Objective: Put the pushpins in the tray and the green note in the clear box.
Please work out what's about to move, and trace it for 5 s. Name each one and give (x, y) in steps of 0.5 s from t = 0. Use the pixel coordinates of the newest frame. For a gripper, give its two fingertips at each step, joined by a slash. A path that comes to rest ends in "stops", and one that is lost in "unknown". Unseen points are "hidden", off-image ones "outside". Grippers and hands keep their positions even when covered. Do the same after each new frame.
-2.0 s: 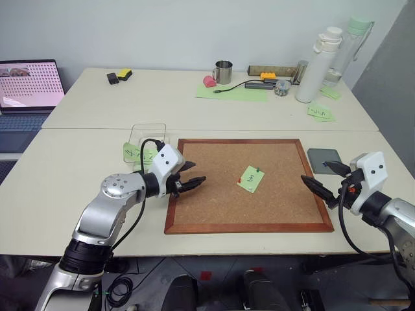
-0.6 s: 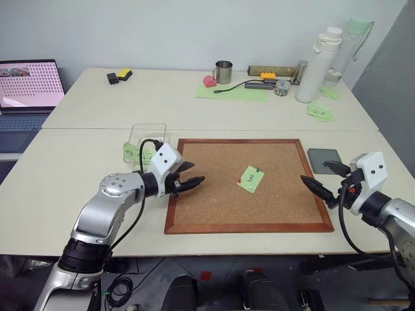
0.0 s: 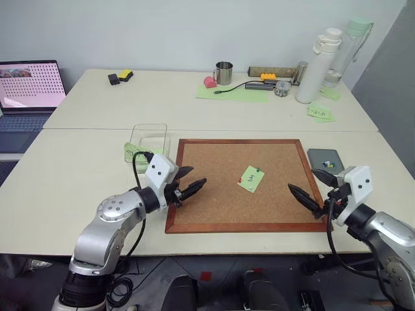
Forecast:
left gripper: (193, 168)/(207, 179) (210, 174)/(211, 176) (213, 192)/(214, 194) (216, 193)/(217, 195) (214, 195)/(215, 196) stops
right gripper: (288, 184)/(311, 170) (266, 184)/(286, 169) (255, 181)/(274, 166) (247, 175)/(262, 165) (251, 169)/(258, 164) (251, 165)/(254, 162) (250, 163)/(252, 161) (256, 160)/(258, 158) (278, 153)/(279, 151) (315, 151)/(316, 149) (319, 152)/(320, 150)

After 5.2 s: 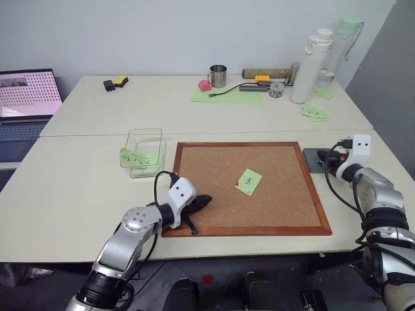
right gripper: (317, 152)/(318, 150) (315, 152)/(323, 148) (312, 151)/(328, 147) (279, 168)/(293, 160) (242, 190)/(252, 177) (237, 194)/(244, 185) (239, 189)/(241, 187) (239, 180)/(241, 178) (268, 169)/(270, 166) (305, 156)/(306, 154) (317, 151)/(319, 148)

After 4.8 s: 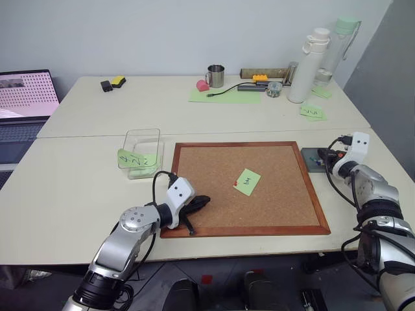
green paper note: (247, 182) (247, 182) (247, 182) (247, 182) (247, 182) (246, 179) hidden hidden (249, 170) (251, 178) (246, 183)
left gripper: (210, 198)/(211, 200) (210, 198)/(211, 200) (209, 198)/(209, 200) (209, 198)/(210, 200) (209, 198)/(209, 200) (209, 198)/(209, 200) (209, 198)/(209, 200) (208, 192)/(214, 196) (221, 173)/(224, 175) (226, 165)/(228, 167) (241, 172)/(244, 174)
right gripper: (318, 152)/(319, 149) (316, 150)/(318, 147) (284, 157)/(293, 152) (237, 183)/(244, 174) (227, 187)/(233, 178) (227, 181)/(229, 179) (229, 165)/(230, 163) (234, 160)/(235, 158) (234, 169)/(236, 166) (236, 186)/(237, 182) (233, 198)/(233, 194)

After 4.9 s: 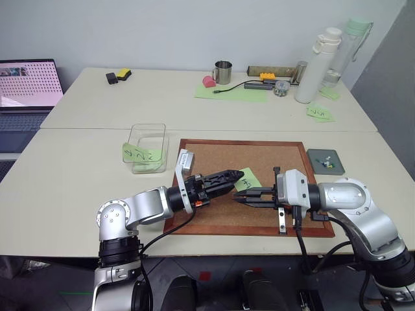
green paper note: (247, 183) (241, 179) (241, 182) (245, 164) (259, 165) (266, 170) (263, 169) (261, 169) (227, 146) (155, 123) (147, 149)
left gripper: (241, 172)/(244, 174) (243, 176)/(246, 178) (240, 178)/(242, 179) (245, 159)/(247, 161) (260, 162)/(261, 164) (268, 168)/(269, 170) (265, 168)/(266, 170) (262, 167)/(263, 169) (229, 143)/(230, 145) (155, 119)/(158, 121) (134, 131)/(143, 132)
right gripper: (233, 198)/(233, 194) (229, 196)/(230, 192) (228, 194)/(230, 187) (269, 153)/(271, 149) (311, 144)/(313, 142) (325, 149)/(327, 147) (322, 149)/(327, 147) (320, 148)/(327, 146) (294, 156)/(305, 148) (259, 155)/(268, 141) (250, 160)/(258, 145)

